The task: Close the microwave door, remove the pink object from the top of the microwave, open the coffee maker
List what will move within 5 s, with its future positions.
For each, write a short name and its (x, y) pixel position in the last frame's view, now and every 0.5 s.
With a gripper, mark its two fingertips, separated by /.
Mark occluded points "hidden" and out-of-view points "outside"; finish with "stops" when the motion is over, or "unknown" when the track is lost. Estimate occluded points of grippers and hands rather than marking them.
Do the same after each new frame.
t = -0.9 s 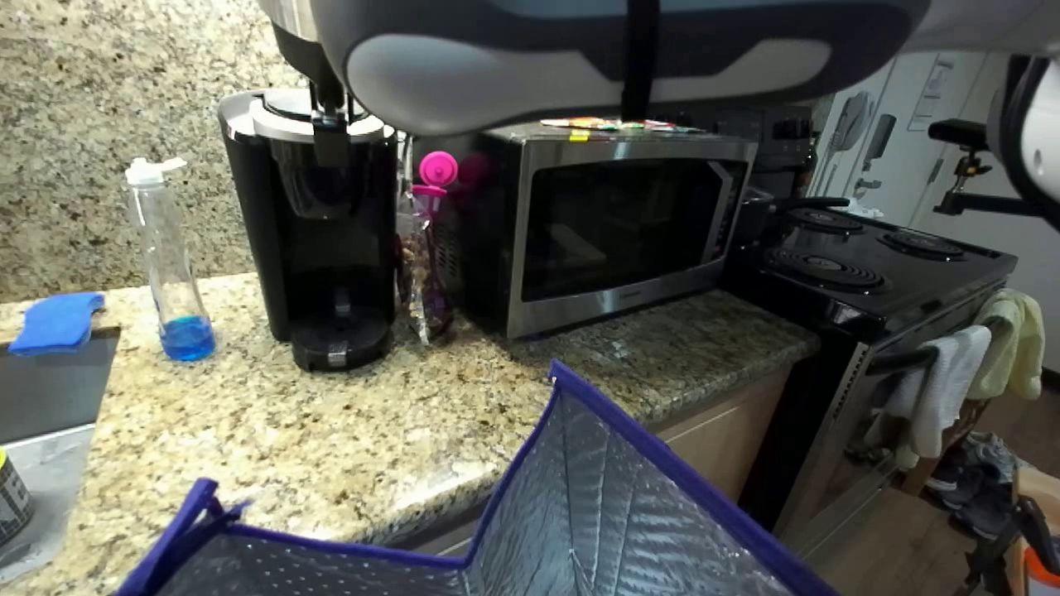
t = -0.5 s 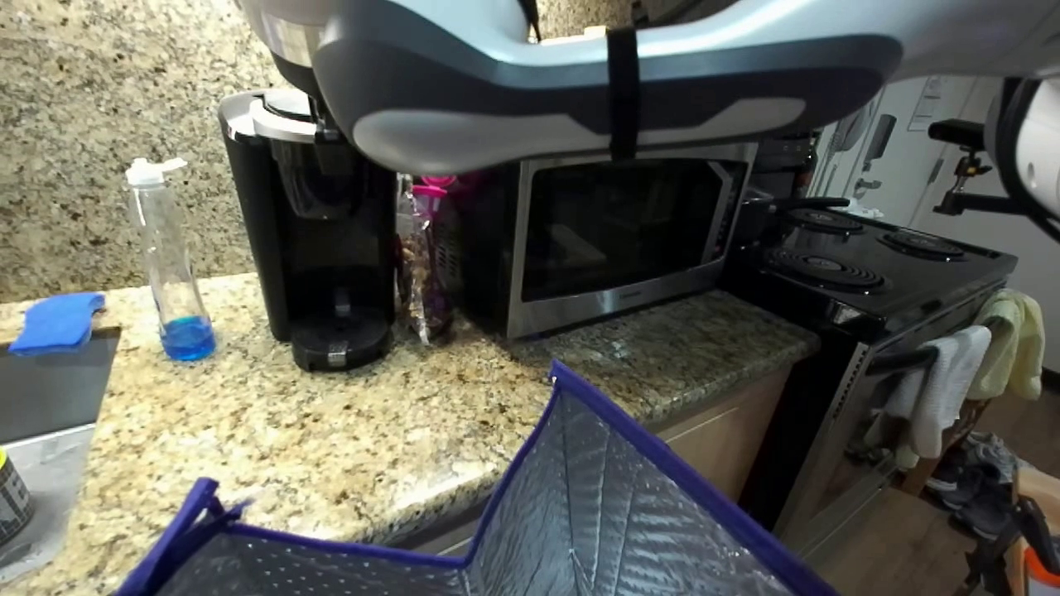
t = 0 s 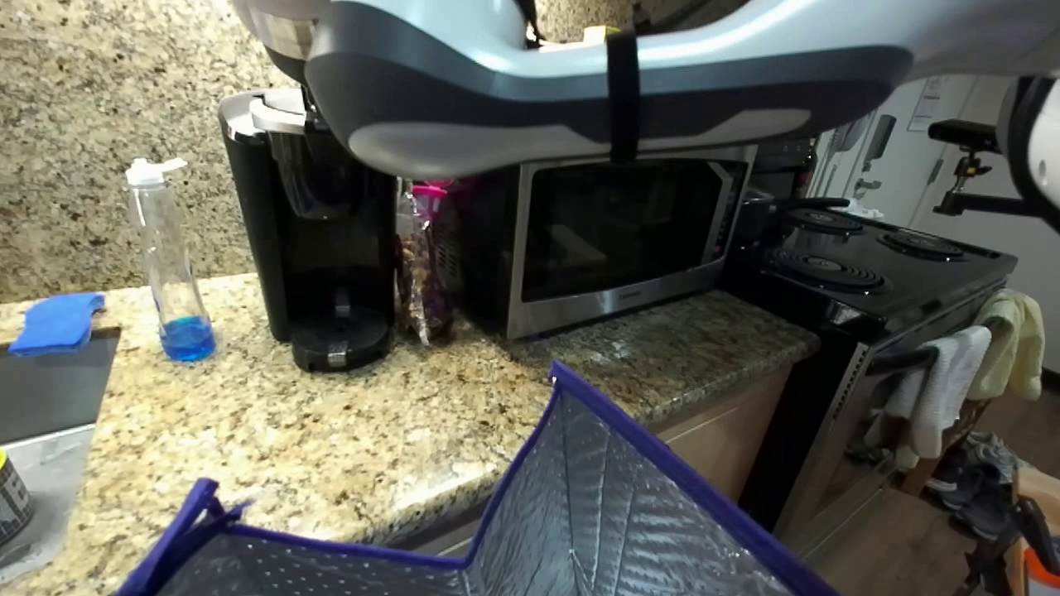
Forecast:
black coffee maker lid with silver handle: (316, 116) (313, 103) (313, 103) (313, 103) (313, 103) (313, 102) (313, 97) (311, 76) stops
gripper: (331, 61)/(334, 143) outside/(349, 21) outside/(350, 25) (323, 8)/(305, 91) outside/(310, 79) (317, 13)/(310, 98) outside/(323, 86) outside/(348, 28) outside/(370, 23) outside/(391, 15) outside/(375, 11)

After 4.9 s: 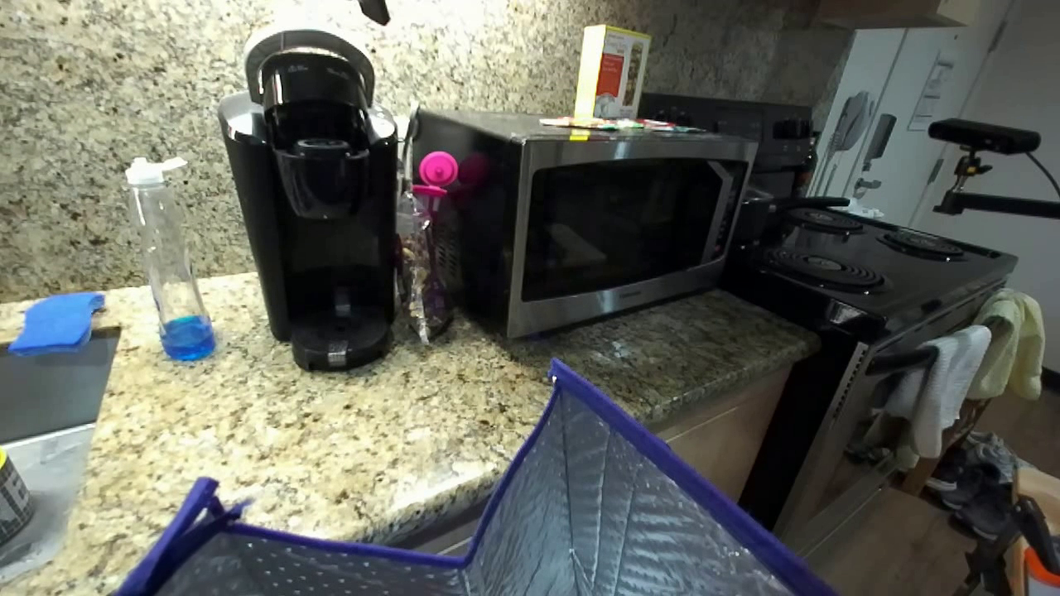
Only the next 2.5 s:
gripper: outside/(379, 10) outside/(380, 13) outside outside outside (916, 76)/(948, 104)

